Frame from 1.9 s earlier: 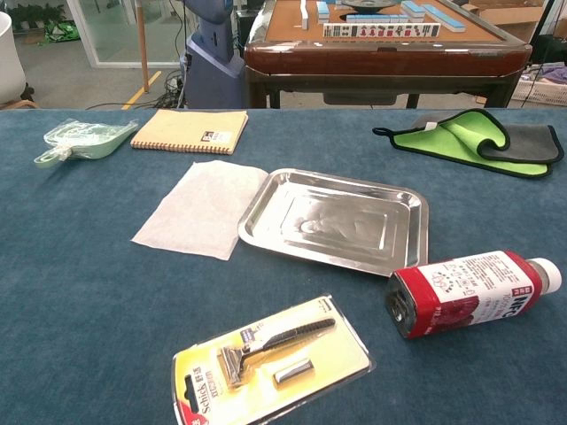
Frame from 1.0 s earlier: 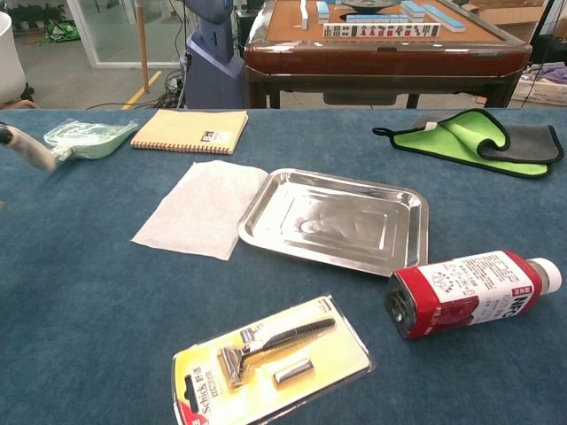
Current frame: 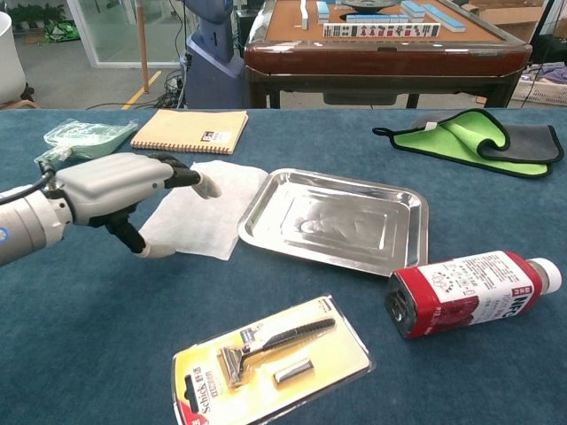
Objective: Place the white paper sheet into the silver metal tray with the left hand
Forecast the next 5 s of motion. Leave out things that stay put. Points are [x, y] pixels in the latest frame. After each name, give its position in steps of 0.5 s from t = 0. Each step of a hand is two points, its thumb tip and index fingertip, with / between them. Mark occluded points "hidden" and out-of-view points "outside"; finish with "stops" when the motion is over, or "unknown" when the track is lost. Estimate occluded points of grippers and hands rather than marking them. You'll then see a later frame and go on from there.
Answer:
white paper sheet: [203, 209] [203, 209] [203, 209] [203, 209] [202, 208] [205, 205] [213, 196] [214, 187] [215, 189] [211, 181] [243, 153]
white five-fingered robot hand: [175, 250]/[219, 194] [187, 258]/[225, 207] [182, 254]/[218, 207] [181, 253]/[214, 207] [175, 253]/[208, 210] [179, 250]/[205, 209] [184, 235]/[201, 210] [189, 215]/[195, 212] [192, 209]/[195, 207] [195, 179]/[200, 181] [238, 129]/[246, 129]

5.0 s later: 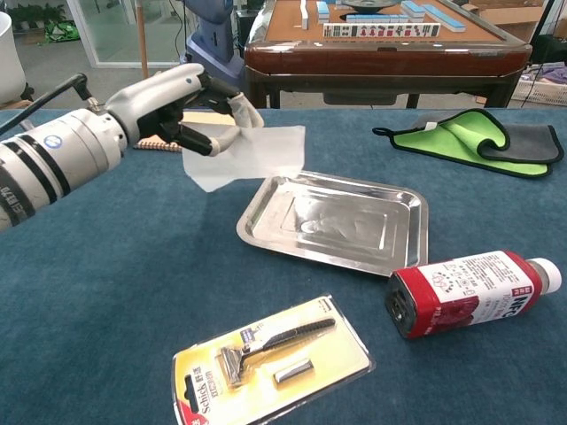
white paper sheet: [243, 153] [287, 194] [306, 218] [299, 218] [303, 218] [320, 225] [339, 229] stops
white five-fingered robot hand: [238, 129]/[246, 129] [269, 168]/[276, 169] [274, 190]/[281, 192] [251, 189]/[259, 192] [260, 184]/[268, 187] [274, 184]/[283, 182] [279, 181]/[290, 177] [273, 195]/[286, 187] [276, 209]/[291, 211] [282, 231]/[296, 238] [282, 240]/[292, 245]

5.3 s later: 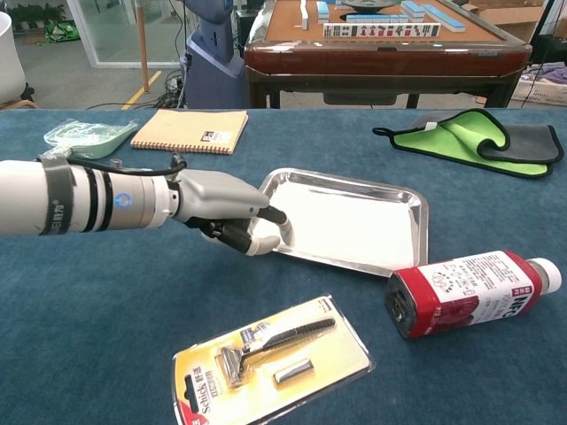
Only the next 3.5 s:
white five-fingered robot hand: [279, 240]/[289, 243] [276, 233]/[284, 236] [273, 232]/[280, 235] [274, 221]/[283, 223] [256, 191]/[270, 189] [150, 134]/[170, 119] outside outside

